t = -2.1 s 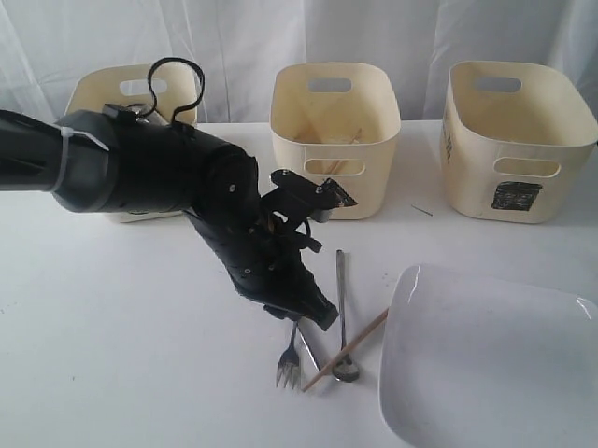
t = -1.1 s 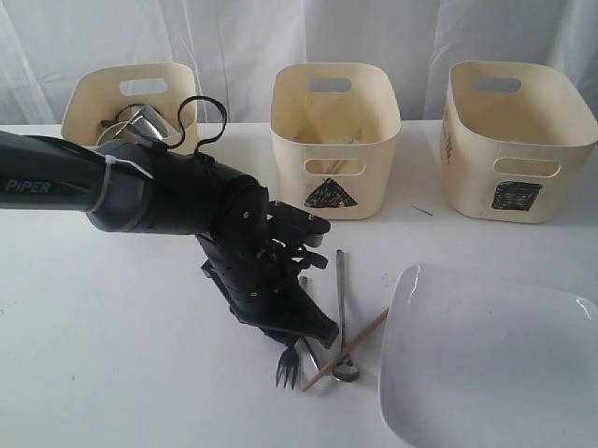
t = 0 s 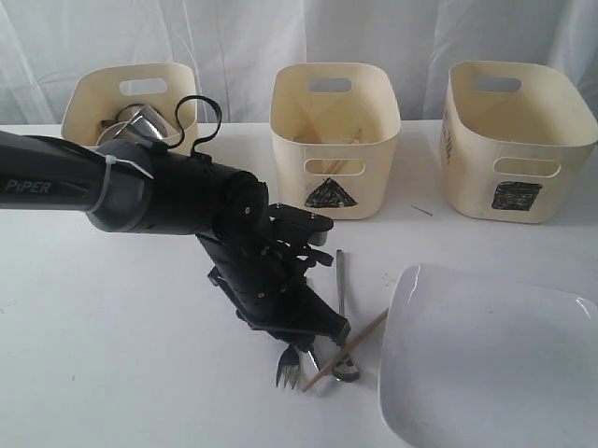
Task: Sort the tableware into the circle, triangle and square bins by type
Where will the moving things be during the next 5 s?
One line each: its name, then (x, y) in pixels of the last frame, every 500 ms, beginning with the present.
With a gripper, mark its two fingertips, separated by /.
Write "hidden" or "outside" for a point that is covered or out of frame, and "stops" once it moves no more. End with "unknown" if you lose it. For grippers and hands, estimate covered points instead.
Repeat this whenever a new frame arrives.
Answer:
metal fork: (295, 333) (295, 334) (295, 295) (296, 210) (350, 105) hidden hidden hidden hidden hidden hidden
robot's left gripper: (281, 335)/(315, 350) (289, 342)/(309, 350) (263, 314)/(270, 318) (282, 223)/(289, 227) (349, 104)/(355, 108) (337, 76)/(343, 79) (322, 101)/(349, 112) (298, 117)/(325, 128) (304, 251)/(329, 271) (337, 309)/(361, 334) (366, 323)/(387, 351)

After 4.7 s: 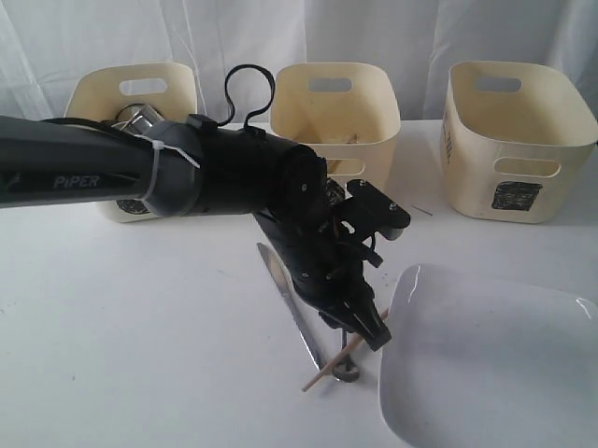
wooden chopstick: (355, 342) (355, 342) (355, 342) (353, 335) (348, 318) (342, 301) (342, 259) (378, 130) (374, 61) (351, 92) (342, 149)
metal spoon: (344, 317) (344, 317) (344, 317) (343, 316) (339, 313) (336, 309) stops
white square plate: (493, 364) (493, 364) (493, 364) (498, 368) (509, 379) (520, 390) (527, 397) stops
robot's left gripper: (341, 306)/(364, 331) (371, 331)/(390, 360) (357, 322)/(369, 355) (360, 322)/(372, 354) (366, 324)/(380, 355) (366, 343)/(371, 353) (320, 269)/(325, 278) (385, 114)/(393, 122) (385, 52)/(394, 58) (365, 80)/(373, 85) (314, 114)/(334, 126)

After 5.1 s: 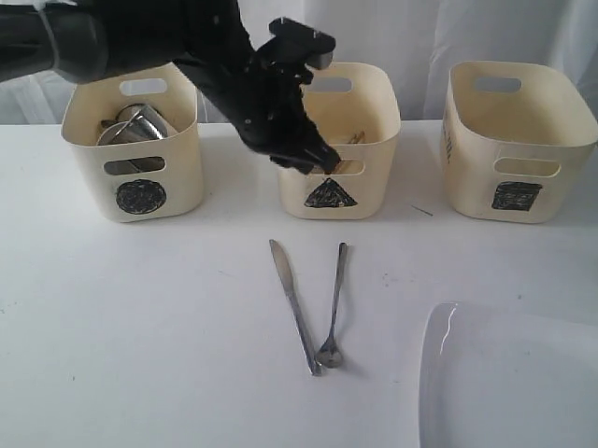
metal spoon: (335, 307) (335, 307) (335, 307) (335, 307) (335, 307) (334, 307) (333, 307) (332, 279) (357, 110) (347, 59) (335, 52)
metal table knife: (294, 307) (294, 307) (294, 307) (294, 307) (294, 307) (294, 307) (293, 308) (284, 300) stops
robot's left gripper: (299, 156)/(318, 166) (312, 269)/(352, 284) (322, 273)/(362, 293) (318, 285)/(360, 302) (320, 291)/(362, 306) (320, 298)/(359, 311) (327, 307)/(346, 314) (331, 296)/(340, 299) (362, 84)/(372, 88) (356, 56)/(365, 61) (347, 63)/(354, 68)

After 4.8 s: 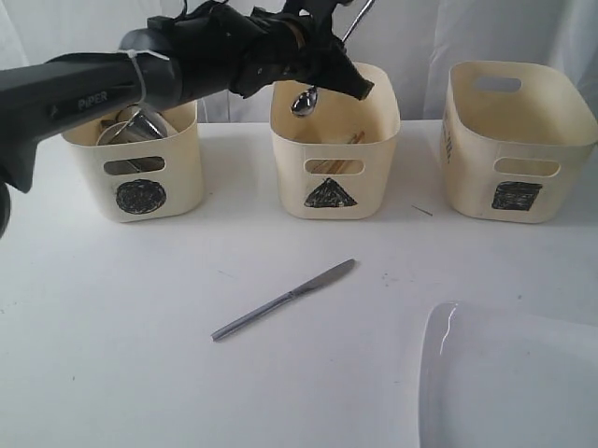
metal table knife: (284, 299) (284, 299) (284, 299) (284, 299) (284, 299) (284, 299) (284, 299) (284, 299) (284, 299) (270, 280) (272, 272)
robot's left gripper: (343, 51)/(350, 55) (335, 69)/(364, 83) (312, 165)/(333, 181) (250, 277)/(276, 310) (258, 293)/(289, 336) (265, 292)/(292, 333) (264, 282)/(291, 322) (255, 286)/(283, 324) (258, 294)/(285, 325) (253, 296)/(261, 307) (289, 187)/(292, 190)

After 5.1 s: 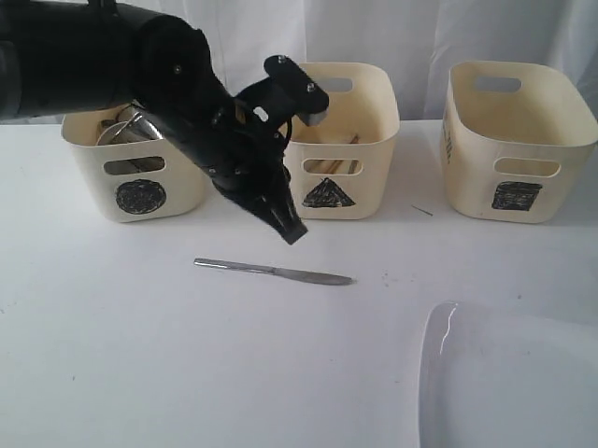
robot's left gripper: (283, 199)/(286, 202) (284, 264)/(285, 304) (265, 232)/(270, 273) (254, 215)/(260, 266) (266, 241)/(265, 291) (257, 252)/(255, 301) (244, 252)/(245, 296) (253, 257)/(255, 300) (253, 264)/(256, 306) (244, 229)/(251, 271) (179, 195)/(195, 227)

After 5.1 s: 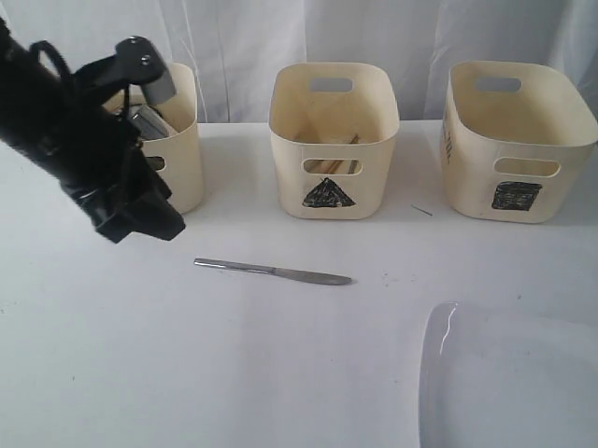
robot's left gripper: (158, 198)/(175, 233) (59, 231)/(77, 293) (93, 242)/(115, 295) (206, 229)/(221, 275) (233, 260)/(236, 307) (175, 188)/(193, 233) (196, 163)/(221, 201) (246, 259)/(259, 301) (220, 287)/(209, 335) (227, 231)/(219, 276) (245, 237)/(238, 276)

